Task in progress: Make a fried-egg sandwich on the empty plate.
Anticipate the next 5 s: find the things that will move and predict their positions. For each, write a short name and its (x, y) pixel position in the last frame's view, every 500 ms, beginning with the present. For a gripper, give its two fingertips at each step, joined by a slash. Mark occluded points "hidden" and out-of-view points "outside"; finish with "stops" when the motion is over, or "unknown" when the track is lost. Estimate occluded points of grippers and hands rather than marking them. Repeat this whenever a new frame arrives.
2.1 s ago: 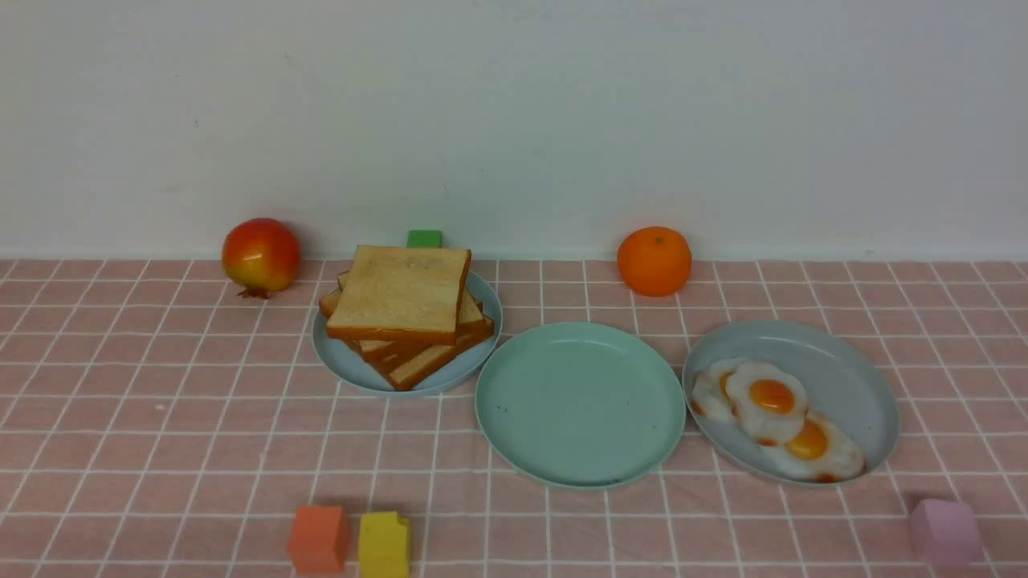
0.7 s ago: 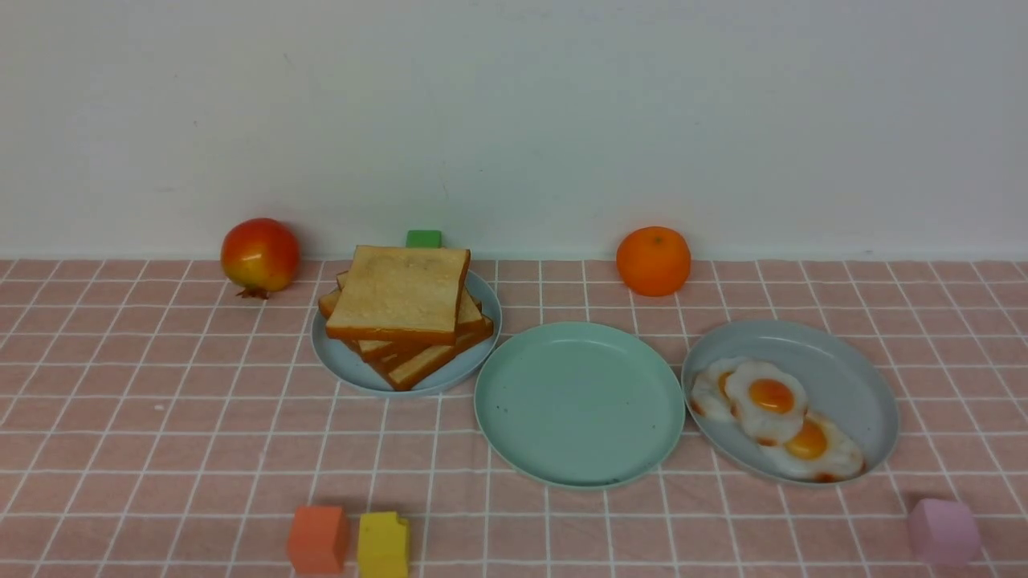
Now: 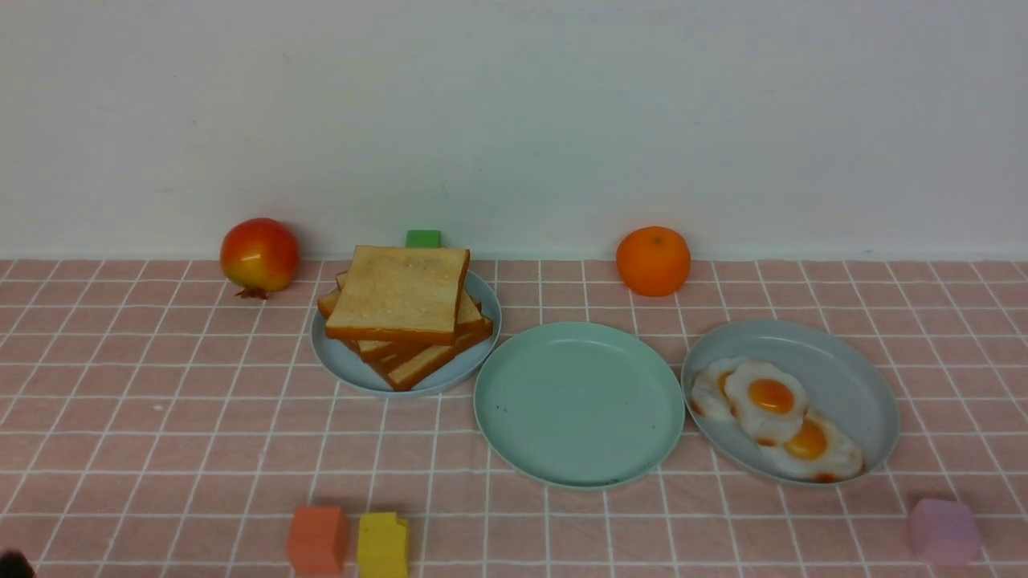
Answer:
robot's left gripper: outside outside outside (211, 352)/(241, 333) (290, 342)/(338, 311) (315, 347)/(360, 314) (342, 342)/(377, 308) (355, 324)/(365, 315) (349, 291)/(359, 281) (353, 331)/(364, 322) (353, 311)/(363, 304)

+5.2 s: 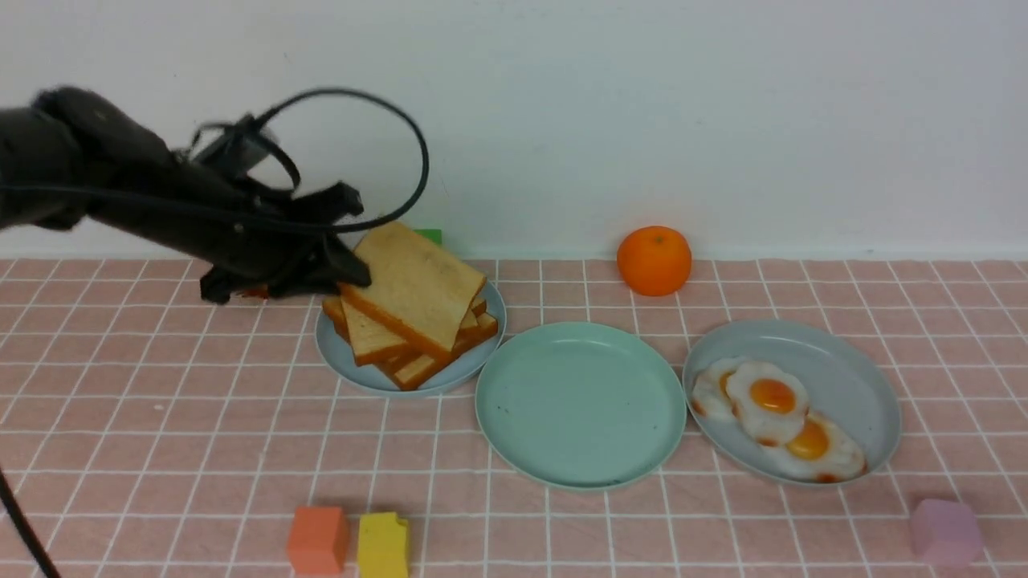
toast slice: (411, 291) (567, 237) (600, 364) (585, 394) (581, 407) stops
robot's left gripper: (359, 283)/(369, 276) (516, 268)/(524, 259) (545, 378)/(552, 371) (524, 408)/(559, 374) (422, 251)/(474, 208) (296, 239)/(320, 236) (310, 312)/(329, 314) (312, 324)/(333, 326) (321, 326)/(343, 327) stops
robot's right gripper: outside outside outside outside outside outside (933, 345)/(971, 349) (794, 347)/(830, 364) (767, 377)/(803, 393) (781, 387)/(786, 389) (805, 374)/(810, 377)

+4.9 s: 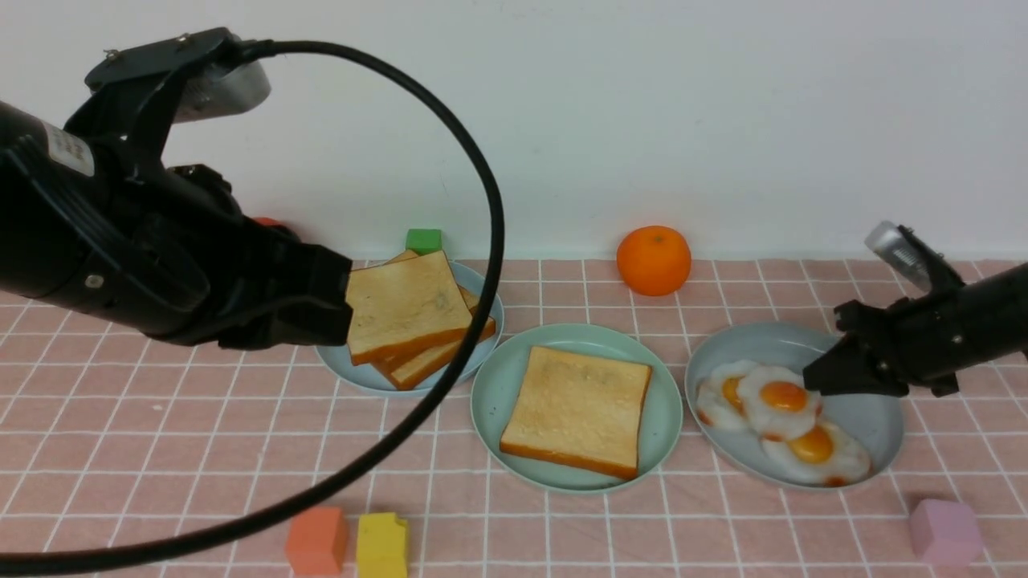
toast slice: (406, 308) (406, 308) (406, 308) (406, 308) (406, 308) (406, 308) (406, 308) (407, 307) (413, 302) (431, 287) (503, 273)
fried egg: (779, 403) (751, 370) (687, 378) (615, 397) (586, 405) stops
robot's left gripper: (317, 325)/(343, 326) (316, 325)/(344, 326) (340, 355)/(368, 355) (338, 347)/(368, 349) (337, 329)/(370, 325) (266, 313)/(299, 294) (310, 363)/(354, 323) (363, 354)/(397, 316) (378, 337)/(387, 326) (385, 321)/(394, 310) (482, 297)/(491, 286)
robot's right gripper: (803, 382)/(808, 385) (791, 351)/(795, 354) (641, 341)/(645, 344) (609, 371)/(614, 372) (608, 323)/(647, 331) (715, 232)/(773, 220) (832, 379)/(862, 360) (915, 443)/(915, 443) (914, 446)/(915, 445) (913, 449)/(916, 446) (913, 441)/(918, 437)

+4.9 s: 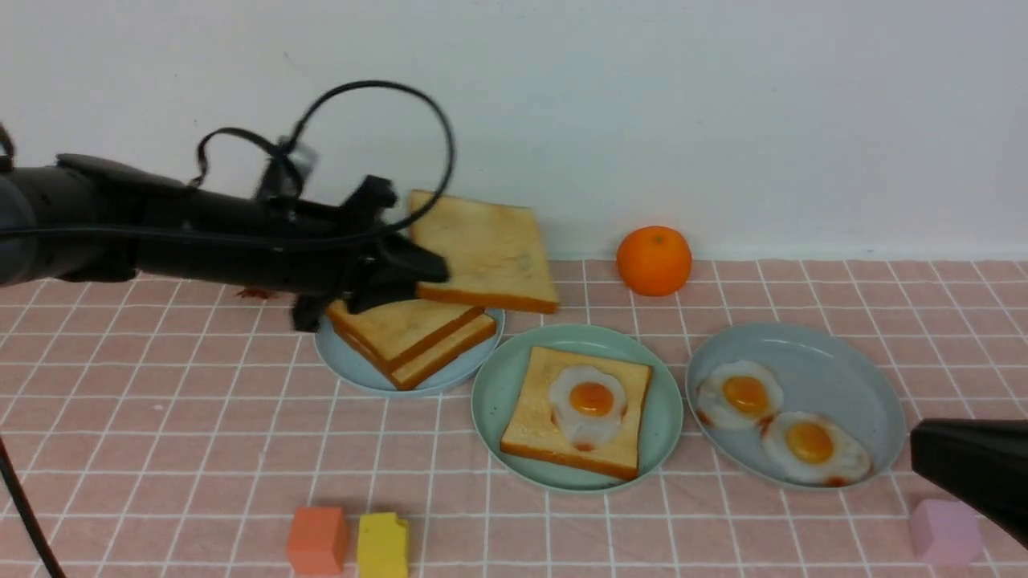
toast slice: (479, 252) (569, 329) (585, 364) (575, 383) (570, 392) stops
robot's left gripper: (440, 285)/(449, 273) (537, 353)/(546, 343) (528, 406)/(537, 397) (517, 422)/(541, 399) (442, 422)/(500, 400) (350, 259)/(371, 256) (262, 328)/(264, 329) outside outside (15, 549)/(17, 549) outside
robot's right gripper: (912, 448)/(916, 444) (920, 410)/(925, 406) (919, 408)/(928, 401) (914, 432)/(925, 423) (914, 433)/(926, 422) (921, 431)/(934, 420) (1022, 442)/(1022, 442) outside stops

